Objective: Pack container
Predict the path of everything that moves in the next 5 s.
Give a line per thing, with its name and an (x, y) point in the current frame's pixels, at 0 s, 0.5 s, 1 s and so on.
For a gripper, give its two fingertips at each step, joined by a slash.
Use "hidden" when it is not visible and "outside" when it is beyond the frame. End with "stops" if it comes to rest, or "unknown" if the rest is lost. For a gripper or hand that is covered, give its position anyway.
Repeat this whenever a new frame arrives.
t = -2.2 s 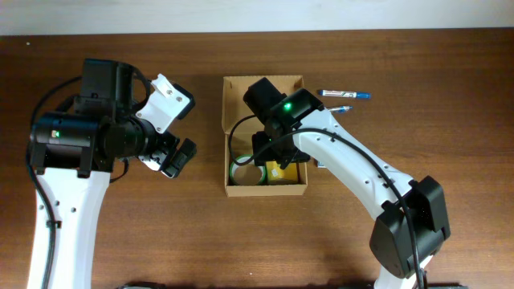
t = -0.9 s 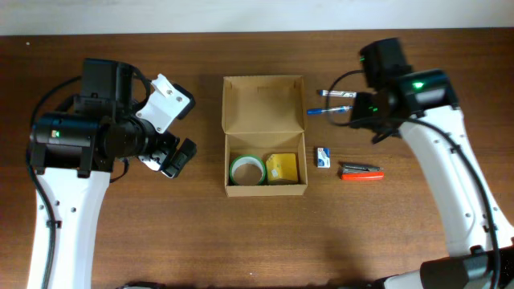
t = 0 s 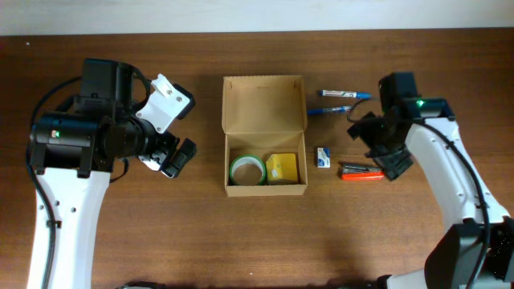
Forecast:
orange and black stapler: (361, 172) (361, 172) (361, 172) (361, 172) (361, 172) (361, 171) (361, 169) (361, 167) (361, 140) (315, 127) hidden
robot's right gripper: (356, 139)/(381, 170) (354, 146)/(367, 181) (350, 151)/(360, 183) (351, 155)/(359, 183) (350, 155)/(358, 182) (350, 162)/(354, 177) (351, 167)/(353, 172) (351, 165)/(351, 168) (349, 136)/(351, 139) (294, 114)/(297, 115) (263, 136)/(265, 134)

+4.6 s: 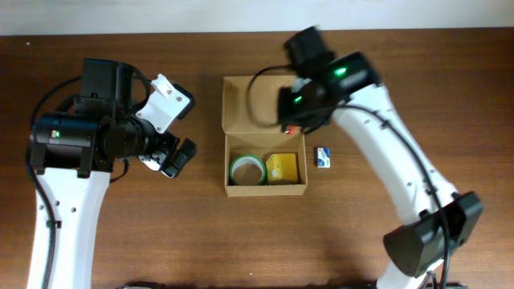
orange and black stapler: (305, 124) hidden (260, 141) (255, 142) (254, 144) stops
robot's right gripper: (282, 119)/(286, 119) (265, 142)/(267, 139) (262, 147)/(263, 144) (259, 146)/(259, 143) (259, 154)/(262, 139) (260, 157)/(264, 139) (263, 153)/(269, 134) (273, 143)/(284, 125) (319, 113)/(337, 107) (331, 121)/(351, 118) (329, 139)/(345, 138)

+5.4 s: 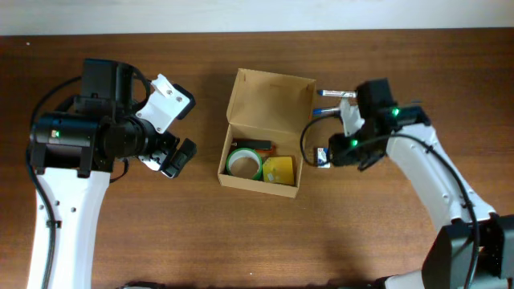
open cardboard box: (267, 132) (267, 132) (266, 132) (266, 132) (266, 132) (266, 132) (266, 132) (265, 133) (263, 141) stops
robot's right gripper: (327, 159)/(343, 158) (315, 162)/(335, 161) (315, 155)/(337, 154) (313, 159)/(334, 158) (316, 160)/(328, 159) (318, 164)/(329, 163) (317, 155)/(333, 153) (314, 153)/(330, 151) (314, 157)/(329, 155) stops

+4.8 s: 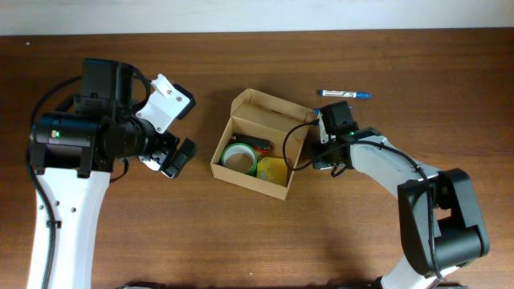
small blue and white staple box: (325, 160) (325, 160) (327, 160) (329, 153) hidden hidden hidden hidden hidden hidden (241, 161)
robot's right gripper: (314, 158)/(328, 156) (317, 158)/(325, 156) (320, 159)/(327, 158) (321, 149)/(329, 148) (324, 141)/(332, 140) (321, 134)/(330, 132) (277, 129)/(285, 125) (253, 137)/(260, 134) (235, 146)/(242, 142) (227, 154)/(238, 147) (225, 154)/(244, 143)

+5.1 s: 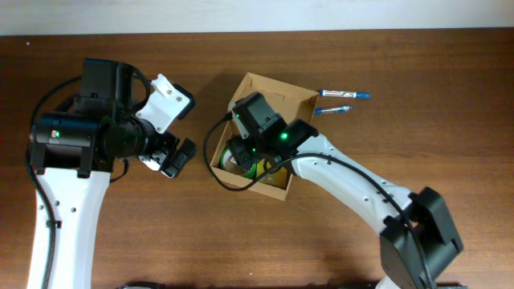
robot's right gripper: (232, 151)/(251, 141) (279, 145)/(303, 140) (287, 163)/(309, 164) (293, 164)/(303, 164) (298, 159)/(304, 158) (299, 155)/(304, 154) (299, 152)/(303, 151) (293, 154)/(308, 148) (285, 114)/(324, 100) (340, 82)/(386, 78) (345, 81)/(384, 71)

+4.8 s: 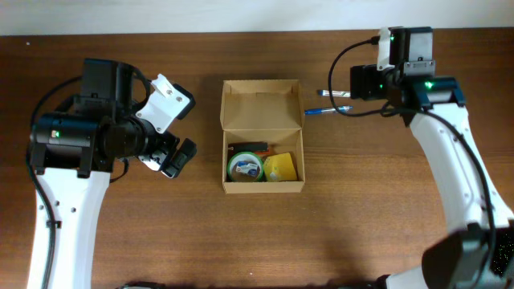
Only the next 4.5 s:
white marker with blue cap: (344, 94) (344, 94) (344, 94) (344, 94) (344, 94) (344, 94) (343, 96) (346, 87) (353, 68) (334, 65)
robot's right gripper: (353, 78)/(393, 73) (338, 74)/(374, 63) (337, 81)/(367, 64) (330, 92)/(356, 76) (330, 95)/(351, 81) (331, 98)/(345, 88) (336, 94)/(340, 92) (338, 94)/(338, 94) (347, 67)/(347, 66) (333, 53)/(333, 53)

